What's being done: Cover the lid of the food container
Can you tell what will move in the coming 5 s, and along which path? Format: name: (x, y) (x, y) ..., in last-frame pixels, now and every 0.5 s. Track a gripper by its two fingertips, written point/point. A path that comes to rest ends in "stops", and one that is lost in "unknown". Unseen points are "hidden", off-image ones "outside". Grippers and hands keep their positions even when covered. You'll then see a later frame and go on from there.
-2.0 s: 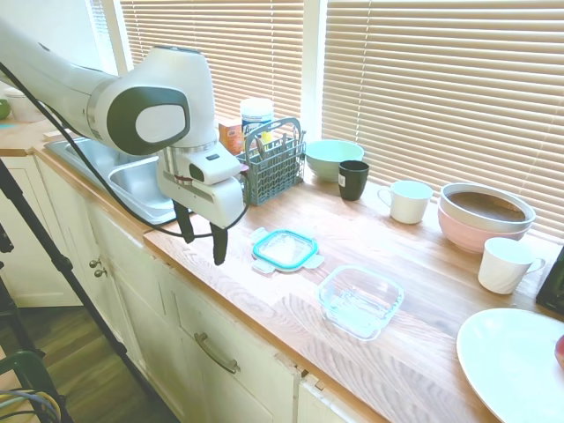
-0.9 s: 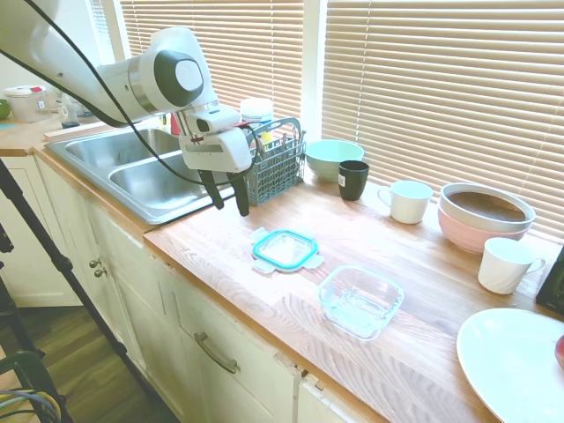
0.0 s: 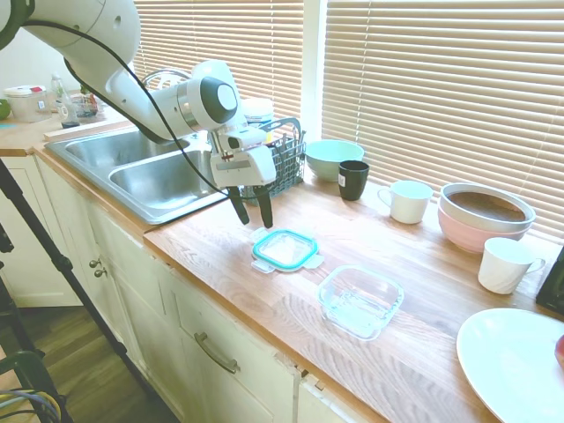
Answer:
clear lid with teal rim: (285, 249) (285, 249) (292, 252) (298, 255) (304, 257) (312, 262) (318, 263) (320, 262) (315, 251) (303, 226) (300, 213)
gripper: (267, 221)/(247, 219) (272, 231)/(253, 231) (279, 234)/(259, 235) (292, 233)/(273, 237) (299, 233)/(280, 237) (304, 237)/(288, 241) (306, 244)/(296, 246) (302, 245)/(300, 245) (296, 225)/(296, 225) (290, 197)/(290, 197) (294, 179)/(294, 179)

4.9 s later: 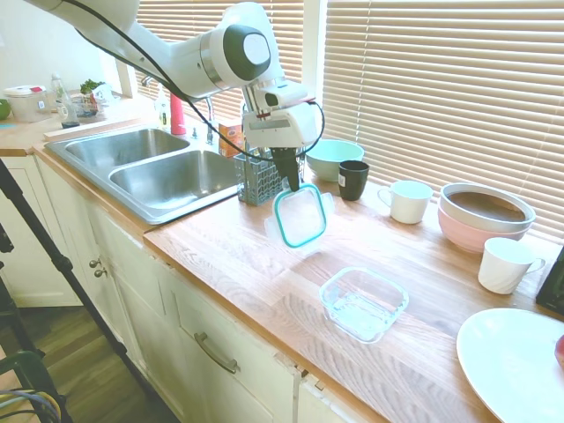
clear lid with teal rim: (300, 216) (300, 206) (299, 197) (299, 203) (309, 210) (321, 224) (329, 238) (331, 243) (334, 243) (340, 250) (346, 257)
gripper: (293, 184)/(293, 184) (297, 172)/(297, 172) (299, 165)/(299, 165) (299, 171)/(299, 171) (311, 181)/(311, 181) (322, 191)/(322, 191) (333, 206)/(333, 206) (334, 209)/(334, 209) (335, 208)/(335, 208) (342, 216)/(342, 216) (356, 226)/(356, 226)

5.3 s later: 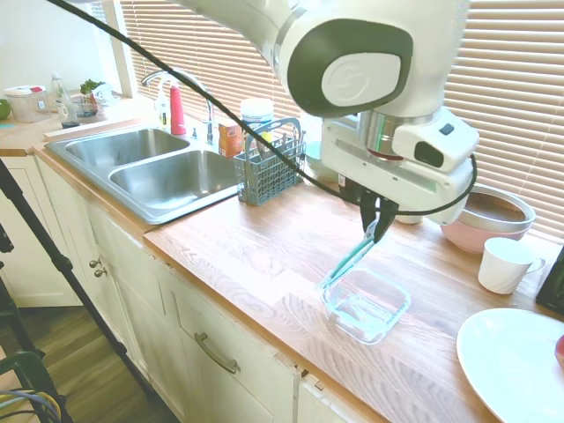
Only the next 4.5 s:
clear lid with teal rim: (350, 262) (358, 272) (359, 277) (359, 283) (358, 287) (357, 285) (356, 284) stops
clear glass food container: (366, 306) (365, 304) (362, 301) (360, 300) (358, 299) (357, 298) (356, 297) (356, 295) stops
gripper: (372, 235)/(372, 235) (397, 259)/(397, 259) (399, 280)/(399, 280) (401, 295)/(401, 295) (401, 305)/(401, 305) (395, 300)/(395, 300) (394, 301)/(394, 301) (394, 298)/(394, 298) (392, 297)/(390, 295) (401, 300)/(388, 290)

